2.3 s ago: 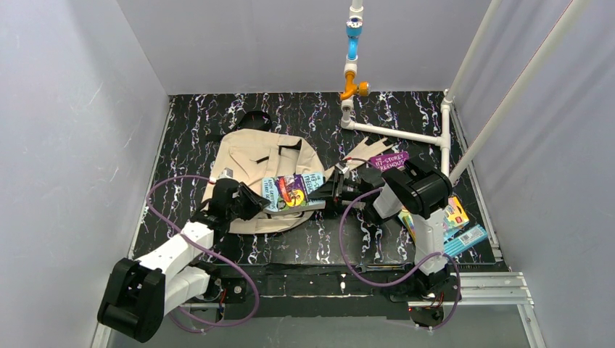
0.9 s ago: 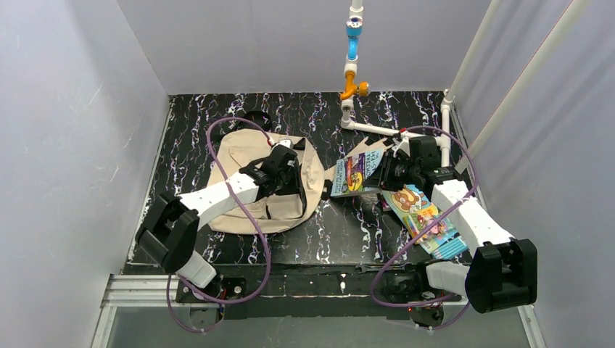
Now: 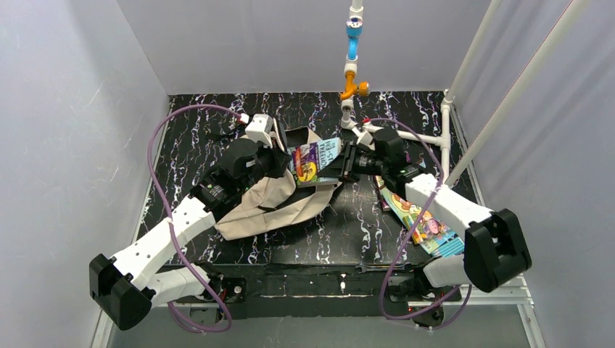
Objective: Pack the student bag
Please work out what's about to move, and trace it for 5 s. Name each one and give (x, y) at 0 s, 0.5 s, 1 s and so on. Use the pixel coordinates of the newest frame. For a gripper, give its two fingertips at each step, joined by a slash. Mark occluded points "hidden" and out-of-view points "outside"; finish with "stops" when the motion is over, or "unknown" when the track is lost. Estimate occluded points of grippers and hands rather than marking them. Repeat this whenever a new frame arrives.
thick light blue paperback: (314, 162) (291, 168) hidden (269, 182) hidden hidden hidden (269, 182) hidden (269, 185) (269, 185)
thin blue cartoon book: (412, 196) (412, 196) (412, 196) (412, 196) (412, 196) (412, 196) (389, 190) (364, 184) (331, 187) (322, 187) (334, 188)
robot's left gripper: (289, 155)/(291, 155) (289, 161)/(291, 161) (279, 160)/(280, 160) (282, 175)/(284, 175) (289, 181)/(290, 181) (292, 182)/(293, 182) (289, 181)/(291, 181) (285, 174)/(286, 174) (283, 173)/(284, 174) (281, 177)/(283, 177) (280, 179)/(282, 180)
robot's right gripper: (319, 173)/(321, 175) (271, 189)/(273, 190) (265, 184)/(278, 187) (329, 178)/(354, 176) (385, 182)/(413, 183) (390, 177)/(410, 180) (397, 176)/(397, 176) (320, 167)/(320, 167) (280, 174)/(283, 174) (312, 176)/(334, 171) (342, 188)/(362, 187)

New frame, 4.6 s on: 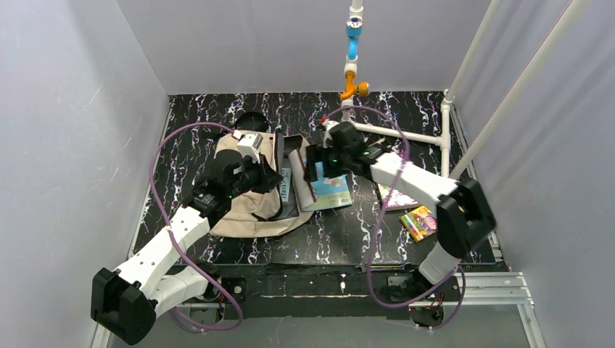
beige backpack: (264, 185) (264, 185) (264, 185) (264, 188) (264, 191) (266, 193) stops
thin blue cartoon book: (326, 186) (336, 189) (335, 189) (318, 188) (303, 187) (303, 187) (303, 186) (302, 183) (302, 176) (304, 169) (290, 168)
robot's right gripper: (305, 177)/(326, 172) (342, 188)/(362, 188) (305, 207)/(322, 197) (300, 188)/(300, 188) (266, 178)/(267, 178) (279, 174)/(297, 174) (325, 194)/(336, 197) (320, 199)/(325, 201) (312, 199)/(316, 201) (314, 185)/(314, 185) (311, 182)/(311, 182)

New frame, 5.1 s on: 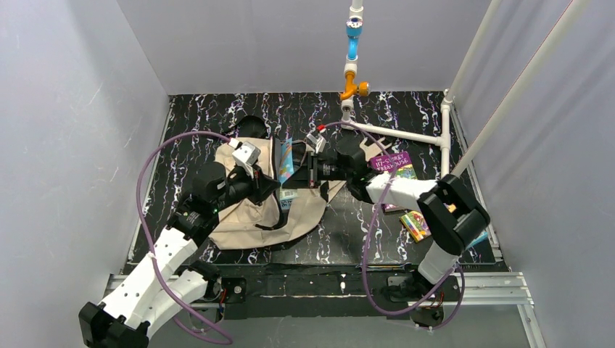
beige backpack: (269, 196) (266, 196) (264, 197) (263, 197) (263, 197) (262, 198) (261, 198) (259, 199) (254, 200) stops
thin blue cartoon book: (286, 168) (276, 177) hidden hidden hidden hidden hidden hidden hidden hidden hidden
purple paperback: (395, 181) (395, 181) (395, 181) (396, 181) (390, 181) (369, 189) (360, 194) (355, 202) (349, 217) (350, 215) (351, 211)
robot's left gripper: (280, 181)/(281, 182) (281, 177)/(282, 178) (283, 181)/(284, 182) (282, 182)/(283, 183) (283, 184)/(284, 185) (284, 185)/(285, 186) (286, 187)/(287, 188) (286, 188)/(287, 190) (288, 190)/(306, 212) (329, 216)/(332, 242) (340, 222)/(340, 225)
robot's right gripper: (283, 184)/(283, 184) (273, 199)/(273, 199) (297, 194)/(311, 194) (389, 175)/(413, 184) (400, 178)/(416, 184) (351, 214)/(363, 216) (378, 173)/(399, 179) (378, 197)/(381, 197) (375, 204)/(391, 211) (384, 196)/(404, 205) (380, 201)/(401, 211)

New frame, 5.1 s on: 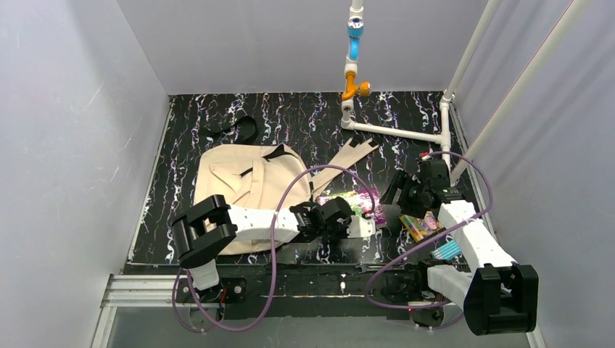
purple paperback: (352, 211) (351, 205) (348, 200) (342, 199) (321, 201) (307, 206) (302, 207) (299, 208) (298, 209) stops
robot's left gripper: (339, 222)/(340, 229) (340, 209)/(341, 212) (346, 195)/(347, 198) (345, 186)/(346, 189) (319, 183)/(320, 185) (287, 195)/(288, 198) (284, 204)/(285, 207) (282, 213)/(283, 215) (284, 221)/(285, 224) (284, 225)/(287, 233) (280, 206)/(296, 230)
robot's right gripper: (381, 201)/(401, 210) (379, 197)/(397, 210) (374, 197)/(387, 212) (373, 190)/(384, 205) (355, 185)/(365, 197) (328, 187)/(338, 199) (315, 190)/(322, 206) (334, 188)/(340, 206) (317, 191)/(324, 207) (313, 203)/(316, 212) (313, 205)/(315, 209)

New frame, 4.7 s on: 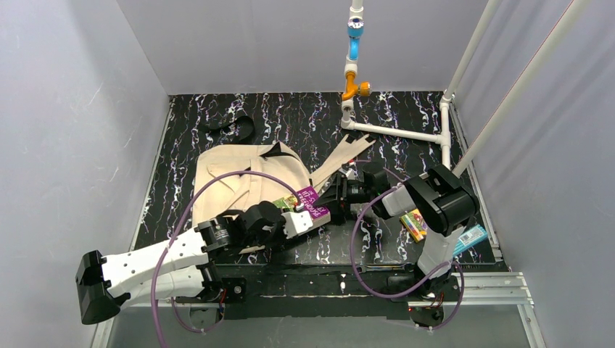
purple paperback: (299, 211) (298, 213) (318, 201) (354, 181) (363, 189) (356, 189) (318, 160) (283, 176) hidden hidden hidden
robot's left gripper: (284, 225)/(287, 234) (279, 204)/(296, 228) (263, 179)/(293, 193) (283, 174)/(310, 184) (297, 186)/(318, 196) (299, 197)/(302, 199) (273, 169)/(275, 170) (269, 169)/(270, 170) (276, 173)/(278, 174) (281, 176)/(283, 177) (281, 181)/(283, 183)
robot's right gripper: (313, 204)/(316, 211) (314, 205)/(315, 209) (334, 191)/(338, 193) (373, 178)/(379, 179) (378, 183)/(384, 184) (373, 184)/(379, 186) (363, 172)/(367, 174) (313, 163)/(316, 166) (276, 182)/(281, 183) (271, 191)/(282, 191) (325, 182)/(349, 184)

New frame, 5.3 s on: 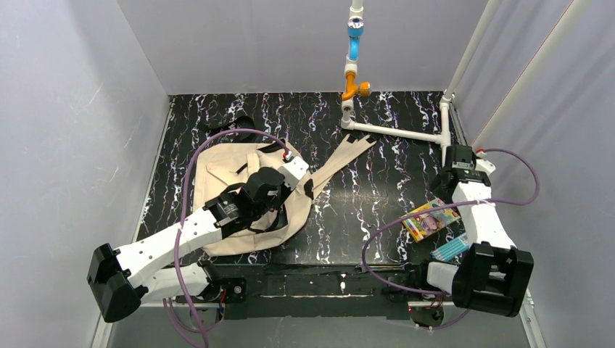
robot's left gripper: (284, 185)/(285, 186) (283, 184)/(284, 186) (264, 181)/(265, 182) (257, 194)/(258, 195) (265, 202)/(267, 203) (283, 180)/(285, 180) (278, 188)/(295, 190) (227, 206)/(258, 203) (208, 214)/(235, 206) (213, 227)/(234, 218) (228, 233)/(245, 222)
robot's right gripper: (438, 194)/(460, 213) (431, 199)/(453, 217) (362, 192)/(387, 194) (314, 200)/(334, 196) (298, 194)/(317, 189) (297, 213)/(314, 200) (297, 223)/(312, 209) (288, 222)/(305, 205) (251, 239)/(261, 225) (259, 232)/(263, 225) (274, 226)/(274, 226)

